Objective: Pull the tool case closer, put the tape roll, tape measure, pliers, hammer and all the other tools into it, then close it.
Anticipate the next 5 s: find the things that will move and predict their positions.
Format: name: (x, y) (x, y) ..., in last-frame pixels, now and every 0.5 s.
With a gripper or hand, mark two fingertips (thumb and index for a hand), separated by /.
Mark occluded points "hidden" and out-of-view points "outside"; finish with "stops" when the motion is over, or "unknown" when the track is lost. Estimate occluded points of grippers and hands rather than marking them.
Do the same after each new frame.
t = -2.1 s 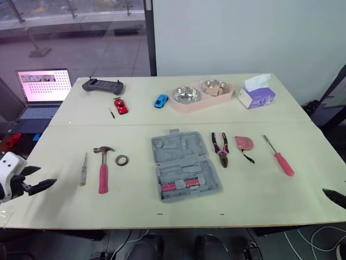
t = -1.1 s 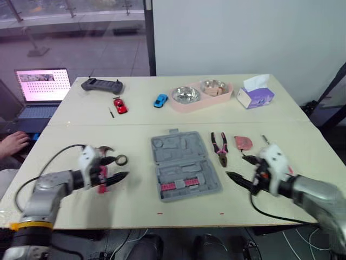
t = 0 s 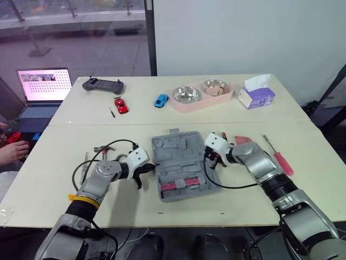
grey tool case: (185, 166) (185, 167) (185, 178) (185, 196) (188, 203) stops
left gripper: (154, 165)/(155, 167) (159, 163)/(160, 165) (159, 173)/(160, 174) (157, 189)/(158, 191) (158, 196)/(159, 198) (158, 197)/(159, 199) (129, 187)/(130, 189) (53, 179)/(64, 186) (45, 174)/(60, 183) (68, 166)/(81, 179) (119, 150)/(121, 170)
right gripper: (206, 153)/(205, 155) (207, 156)/(206, 158) (209, 168)/(208, 171) (212, 187)/(211, 190) (215, 194)/(214, 196) (220, 195)/(219, 197) (248, 191)/(246, 194) (327, 186)/(316, 192) (329, 179)/(314, 189) (294, 167)/(278, 184) (214, 148)/(208, 174)
human hand: (18, 142)/(29, 142) (10, 139)/(19, 140) (12, 141)/(22, 142) (18, 141)/(28, 142) (6, 134)/(10, 137) (2, 130)/(4, 134) outside outside outside outside outside

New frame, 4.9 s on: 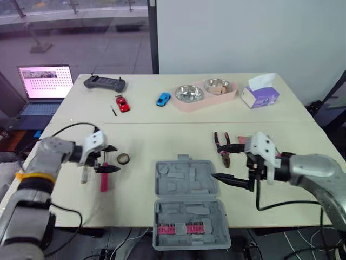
black tape roll: (122, 160) (122, 160) (121, 160) (120, 160) (120, 161) (124, 161) (135, 159) (157, 164) (158, 167) stops
left gripper: (118, 149)/(121, 169) (122, 154)/(123, 173) (122, 156)/(123, 174) (121, 158)/(122, 176) (122, 159)/(123, 173) (125, 160)/(127, 164) (136, 158)/(137, 162) (156, 163)/(158, 169) (159, 167)/(159, 172) (160, 168)/(160, 173) (163, 164)/(159, 172)
right gripper: (217, 148)/(211, 174) (203, 147)/(197, 172) (201, 145)/(195, 170) (199, 143)/(193, 169) (198, 143)/(192, 167) (199, 143)/(192, 166) (200, 141)/(193, 165) (198, 143)/(191, 167) stops

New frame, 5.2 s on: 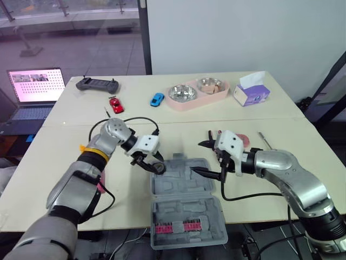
left gripper: (164, 161)/(158, 172) (161, 160)/(159, 170) (161, 162)/(161, 170) (157, 156)/(157, 164) (148, 144)/(149, 153) (89, 159)/(93, 165) (38, 176)/(51, 185) (67, 174)/(81, 188) (109, 169)/(120, 189) (136, 166)/(146, 191) (151, 164)/(160, 191)
right gripper: (198, 144)/(190, 168) (199, 144)/(190, 168) (198, 145)/(189, 168) (204, 145)/(194, 167) (215, 143)/(204, 165) (265, 160)/(248, 176) (314, 177)/(291, 188) (295, 173)/(272, 184) (265, 161)/(245, 171) (248, 150)/(234, 157) (238, 143)/(228, 148)

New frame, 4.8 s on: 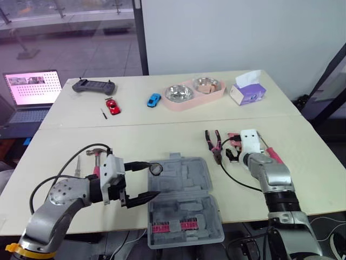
pink tape measure: (238, 140) (237, 140) (236, 146) (235, 175) (234, 196) (234, 200) (233, 200) (232, 199) (232, 199) (232, 199) (217, 185)
left gripper: (152, 165)/(161, 192) (150, 163)/(159, 190) (148, 164)/(157, 191) (148, 166)/(154, 194) (148, 168)/(151, 197) (146, 170)/(149, 200) (145, 172)/(148, 202) (144, 173)/(147, 202) (143, 173)/(146, 203) (141, 174)/(146, 203) (141, 171)/(145, 199)
right gripper: (238, 144)/(228, 149) (238, 143)/(228, 147) (238, 149)/(230, 154) (237, 178)/(228, 183) (238, 202)/(227, 207) (242, 207)/(226, 214) (243, 196)/(231, 215) (240, 188)/(234, 213) (234, 188)/(232, 211) (229, 189)/(230, 210) (214, 176)/(215, 194)

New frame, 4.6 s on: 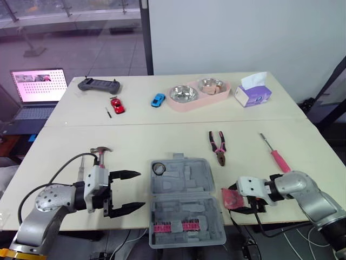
pink tape measure: (232, 199) (213, 181) (198, 167) (196, 168) (192, 167) (191, 166) (191, 165) (191, 165) (191, 166) (193, 167) (194, 167)
left gripper: (141, 174)/(145, 203) (141, 170)/(145, 198) (141, 168)/(146, 195) (141, 168)/(146, 195) (141, 168)/(147, 195) (142, 168)/(148, 195) (143, 168)/(149, 194) (143, 166)/(149, 193) (131, 166)/(139, 191) (103, 166)/(113, 186) (74, 166)/(88, 181)
right gripper: (228, 189)/(229, 210) (210, 173)/(212, 190) (197, 160)/(198, 175) (196, 161)/(197, 175) (192, 159)/(193, 175) (193, 156)/(194, 171) (193, 153)/(192, 165) (192, 156)/(190, 164) (207, 161)/(202, 170) (236, 162)/(226, 175) (264, 163)/(250, 180)

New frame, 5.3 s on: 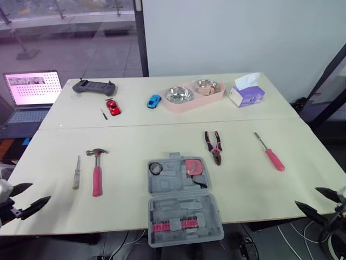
pink and black pliers: (214, 147) (214, 147) (214, 147) (214, 147) (214, 147) (210, 145) (211, 144) (220, 140) (198, 156) (176, 172) (167, 180)
left gripper: (33, 184)/(51, 196) (34, 181)/(52, 194) (92, 177)/(104, 195) (123, 171)/(133, 194) (137, 170)/(145, 197) (135, 172)/(144, 199) (133, 173)/(141, 199) (131, 167)/(140, 192) (125, 172)/(132, 197) (120, 176)/(125, 203) (118, 177)/(122, 204)
right gripper: (315, 188)/(295, 201) (318, 190)/(297, 203) (267, 175)/(245, 186) (235, 161)/(218, 164) (221, 152)/(210, 152) (216, 151)/(208, 152) (216, 149)/(209, 151) (227, 147)/(221, 149) (206, 157)/(203, 163) (186, 168)/(185, 176) (177, 173)/(177, 182)

